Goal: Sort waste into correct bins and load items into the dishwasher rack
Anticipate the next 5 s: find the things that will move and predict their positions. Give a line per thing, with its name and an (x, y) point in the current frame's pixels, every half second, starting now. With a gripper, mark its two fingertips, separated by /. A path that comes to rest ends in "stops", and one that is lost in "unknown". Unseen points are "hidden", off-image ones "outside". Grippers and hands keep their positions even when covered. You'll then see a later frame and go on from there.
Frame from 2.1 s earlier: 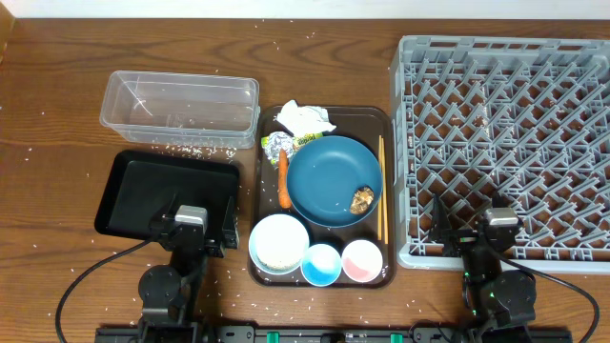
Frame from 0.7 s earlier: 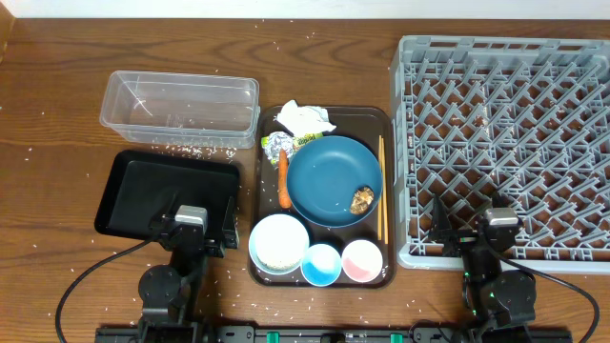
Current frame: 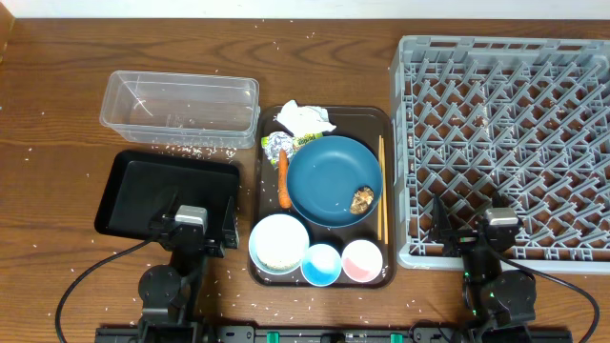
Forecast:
left gripper: (176, 192)/(232, 197) (176, 192)/(232, 197) (181, 186)/(239, 198) (192, 177)/(245, 191) (231, 170)/(254, 177) (260, 178)/(272, 186) (280, 195)/(288, 207) (297, 226)/(291, 246) (315, 241)/(302, 256) (316, 248)/(301, 257) (314, 252)/(299, 256)
right gripper: (437, 195)/(497, 192) (437, 195)/(497, 192) (441, 190)/(501, 185) (441, 177)/(489, 172) (427, 169)/(435, 151) (421, 173)/(416, 148) (419, 176)/(413, 151) stops

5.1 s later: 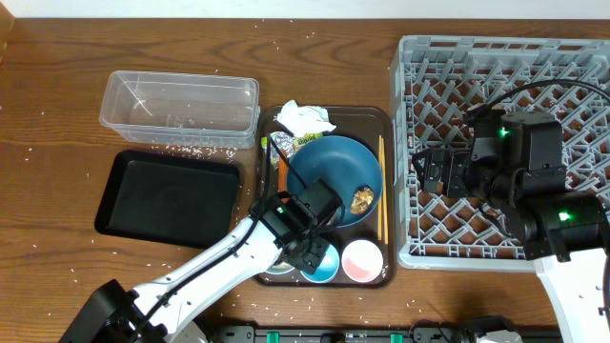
light blue cup: (319, 262) (320, 253) (303, 171) (321, 159) (332, 162) (339, 164) (340, 169) (364, 164) (433, 159) (506, 180) (547, 205)
left gripper: (314, 252)/(299, 255) (310, 244)/(304, 242) (286, 167)/(284, 172) (303, 154)/(303, 159) (314, 156)/(314, 161) (320, 157)/(320, 162) (322, 158)/(322, 163) (316, 145)/(316, 150) (299, 127)/(299, 131) (275, 140)/(275, 146) (256, 167)/(256, 172)
right gripper: (418, 177)/(413, 155) (418, 177)/(413, 155) (412, 174)/(401, 147) (369, 171)/(388, 135) (348, 179)/(375, 138) (334, 191)/(360, 146) (334, 189)/(351, 147) (358, 181)/(379, 147) (425, 168)/(452, 149) (498, 179)/(521, 167) (538, 197)/(557, 184)

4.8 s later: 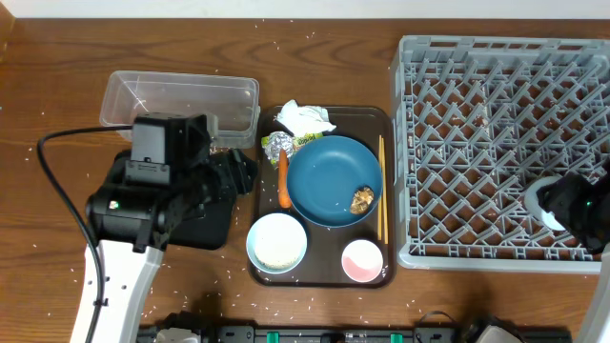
pink cup: (362, 260) (362, 260) (362, 260) (362, 260) (362, 260) (362, 260) (365, 264) (362, 248) (357, 227) (347, 206) (336, 185)
left gripper: (255, 164)/(255, 170) (257, 171)/(257, 177) (261, 176)/(261, 181) (306, 202)/(301, 212) (358, 244)/(345, 254) (365, 254)/(351, 261) (360, 257)/(353, 259) (354, 240)/(348, 242) (346, 220)/(341, 221) (334, 197)/(330, 200) (320, 175)/(318, 178)
right gripper: (539, 196)/(559, 183) (537, 199)/(555, 186) (542, 184)/(546, 163) (531, 181)/(523, 147) (528, 179)/(518, 144) (528, 179)/(518, 144) (527, 179)/(516, 145) (527, 179)/(516, 145) (527, 179)/(516, 146) (473, 185)/(471, 144) (406, 192)/(416, 142)

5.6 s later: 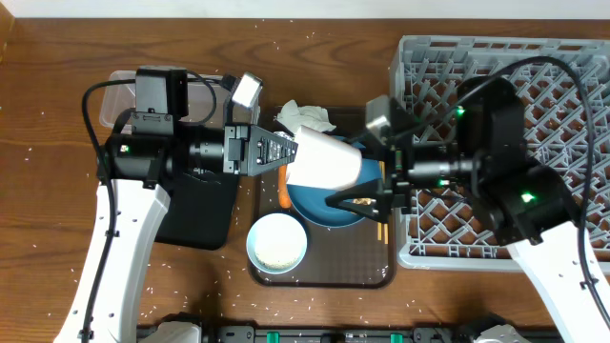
pink cup: (323, 160) (326, 159) (391, 153) (539, 155) (598, 195) (594, 201) (590, 208) stops
left gripper: (303, 148)/(303, 152) (305, 147)/(305, 151) (306, 146)/(306, 151) (307, 146)/(307, 151) (307, 146)/(307, 151) (307, 146)/(307, 151) (307, 146)/(307, 151) (308, 144)/(308, 149) (303, 144)/(303, 150) (274, 151)/(275, 158) (260, 161)/(262, 172)
right gripper: (326, 201)/(349, 140) (324, 192)/(348, 139) (380, 176)/(406, 138) (518, 165)/(544, 145) (584, 196)/(601, 174) (594, 211)/(598, 176) (604, 226)/(595, 179) outside (602, 199)/(588, 166) (538, 186)/(514, 146) (481, 185)/(448, 144)

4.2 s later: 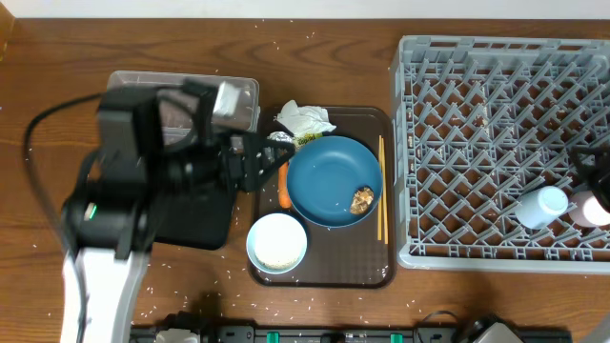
dark blue plate: (335, 181) (335, 181) (335, 181) (335, 181) (335, 181) (331, 182) (324, 183) (324, 183) (327, 183) (331, 189) (273, 180)
brown food scrap: (361, 200) (361, 200) (361, 200) (361, 200) (361, 200) (356, 200) (350, 198) (350, 198) (352, 198) (353, 205) (298, 193)
orange carrot: (284, 179) (284, 179) (284, 179) (284, 179) (284, 179) (277, 179) (269, 177) (269, 177) (269, 177) (269, 177) hidden
left gripper: (295, 146)/(295, 152) (260, 154)/(262, 163) (267, 167)/(268, 179) (277, 171)/(285, 175) (281, 174)/(297, 176) (279, 177)/(296, 178) (276, 179)/(291, 181) (273, 169)/(290, 171) (278, 173)/(289, 176) (284, 175)/(291, 177) (228, 169)/(233, 172)
right gripper: (585, 189)/(570, 150) (506, 185)/(477, 144) (472, 186)/(437, 146) stops

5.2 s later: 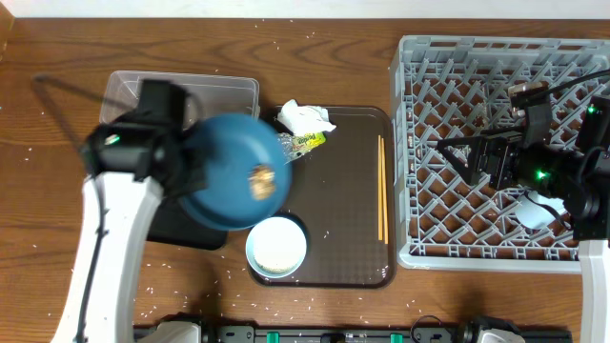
dark blue plate: (233, 171) (137, 200) (147, 193) (146, 184) (181, 159) (281, 114) (354, 152) (374, 152) (540, 101) (579, 103) (599, 110)
brown food scrap: (261, 182) (158, 203) (177, 202) (188, 198) (189, 194) (192, 192) hidden hidden hidden hidden hidden
left gripper: (189, 166)/(193, 170) (129, 174)/(133, 176) (128, 172)/(131, 176) (121, 170)/(125, 174) (150, 155)/(154, 160) (235, 118)/(237, 124) (299, 156)/(301, 161) (323, 148)/(321, 161) (326, 148)/(324, 161) (324, 154)/(322, 167) (321, 162)/(319, 175)
right gripper: (469, 183)/(437, 143) (469, 183)/(437, 143) (469, 183)/(437, 143) (469, 183)/(437, 143) (456, 184)/(424, 145) (425, 187)/(394, 152) (408, 171)/(377, 144) (416, 136)/(412, 129) (551, 112)/(548, 106) (578, 98)/(576, 92) (583, 88)/(581, 82)

